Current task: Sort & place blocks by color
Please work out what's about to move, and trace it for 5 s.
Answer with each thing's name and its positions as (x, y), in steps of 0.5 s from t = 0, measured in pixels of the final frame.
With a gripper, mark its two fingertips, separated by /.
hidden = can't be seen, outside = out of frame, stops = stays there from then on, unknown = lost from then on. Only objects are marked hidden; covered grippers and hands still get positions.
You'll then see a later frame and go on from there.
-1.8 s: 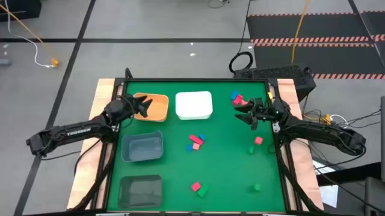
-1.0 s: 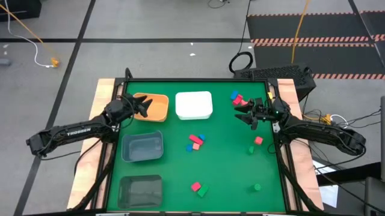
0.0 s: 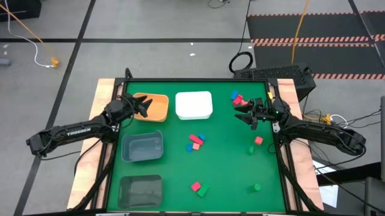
robot's right gripper: (234, 114)/(234, 109) (235, 114)/(234, 108) (235, 105)/(236, 101) (245, 94)/(242, 91) (239, 81)/(242, 78) (243, 76)/(248, 75) (245, 67)/(251, 63) (247, 90)/(252, 83) (243, 103)/(243, 94) (249, 109)/(248, 100) (254, 110)/(254, 101)

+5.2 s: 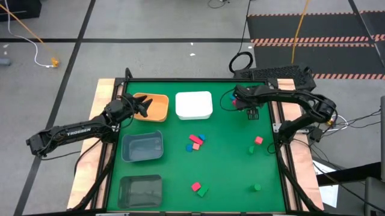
red arch block: hidden hidden hidden hidden (223, 88) (205, 95) (203, 102) (200, 105) (197, 106) stops
robot's right gripper: (250, 108)/(250, 99) (243, 109)/(244, 101) (244, 109)/(245, 105) (251, 109)/(251, 108) (219, 87)/(219, 86) (201, 96)/(201, 95) (197, 105)/(199, 103) (197, 104)/(200, 100) (195, 100)/(199, 95) (201, 89)/(204, 85) (211, 88)/(216, 83)

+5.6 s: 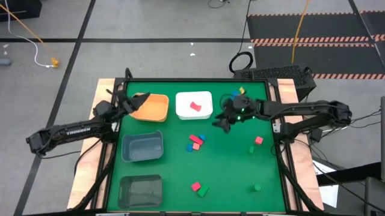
blue cube: (202, 137) (202, 137) (202, 137) (202, 137) (202, 137) (202, 137) (200, 136) (197, 132) (194, 121) (190, 122) (186, 124)
robot's left gripper: (151, 95)/(149, 96) (160, 111)/(158, 115) (161, 123)/(157, 129) (159, 126)/(156, 135) (159, 126)/(156, 134) (159, 126)/(156, 135) (159, 124)/(157, 133) (161, 122)/(159, 130) (162, 114)/(161, 126) (172, 117)/(171, 128) (179, 120)/(177, 132)
robot's right gripper: (211, 124)/(214, 118) (206, 135)/(209, 128) (200, 137)/(205, 131) (198, 141)/(203, 135) (200, 138)/(205, 132) (200, 139)/(205, 133) (200, 137)/(204, 133) (192, 133)/(194, 131) (191, 119)/(192, 119) (188, 124)/(188, 125) (183, 131)/(184, 131)

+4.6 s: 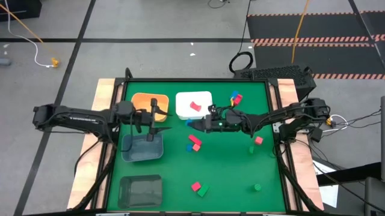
blue cube: (189, 122) (186, 125) (183, 127) (181, 129) (181, 128) (180, 129) (180, 129) (178, 125) (167, 110) (155, 105) (147, 109)
robot's left gripper: (174, 116)/(172, 128) (180, 121)/(178, 132) (181, 126)/(177, 137) (180, 129)/(177, 140) (181, 125)/(178, 136) (185, 127)/(181, 138) (184, 129)/(182, 135) (183, 123)/(182, 129) (171, 105)/(172, 110) (153, 104)/(155, 107) (147, 106)/(153, 110)
robot's right gripper: (187, 125)/(188, 126) (181, 133)/(182, 133) (179, 132)/(179, 133) (179, 130)/(179, 130) (178, 131)/(179, 131) (178, 129)/(179, 129) (178, 130)/(179, 130) (180, 127)/(181, 128) (183, 114)/(184, 116) (187, 121)/(189, 119) (188, 131)/(191, 124)

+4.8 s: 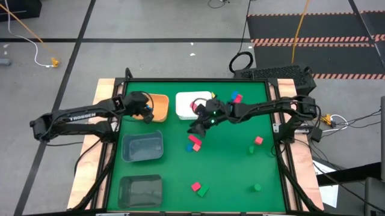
light red cube: (196, 148) (196, 148) (196, 148) (196, 148) (196, 148) (196, 148) (196, 148) (195, 150) (195, 124) (198, 102) (199, 101)
robot's left gripper: (148, 106)/(152, 110) (152, 107)/(156, 110) (163, 110)/(163, 113) (163, 124)/(162, 127) (163, 129)/(161, 132) (162, 130)/(161, 133) (162, 130)/(161, 133) (162, 130)/(161, 133) (163, 126)/(162, 130) stops
robot's right gripper: (186, 131)/(189, 126) (191, 130)/(193, 122) (193, 141)/(197, 132) (194, 149)/(199, 141) (196, 155)/(200, 147) (194, 154)/(198, 145) (193, 152)/(197, 145) (193, 152)/(195, 148) (191, 126)/(193, 122) (194, 102)/(198, 100) (195, 103)/(198, 101)

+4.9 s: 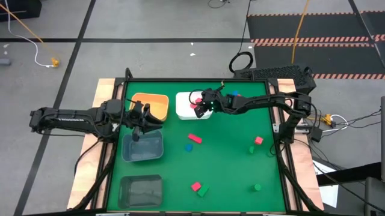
light red cube: (199, 101) hidden hidden hidden (203, 112) stops
long red block: (195, 139) (195, 139) (195, 139) (195, 139) (195, 139) (195, 139) (195, 139) (195, 139) (195, 139) (194, 138) (195, 128)
robot's left gripper: (163, 123)/(162, 127) (164, 123)/(162, 127) (164, 123)/(162, 127) (166, 127)/(165, 131) (175, 139)/(174, 143) (179, 146)/(179, 150) (177, 150)/(176, 154) (175, 150)/(175, 154) (176, 150)/(175, 154) (177, 144)/(177, 149) (184, 131)/(185, 135)
robot's right gripper: (196, 103)/(199, 100) (199, 108)/(203, 105) (191, 102)/(195, 100) (192, 106)/(195, 103) (199, 127)/(203, 123) (200, 143)/(204, 137) (196, 148)/(201, 138) (195, 145)/(200, 136) (196, 143)/(198, 140) (194, 140)/(196, 137) (197, 130)/(198, 127)

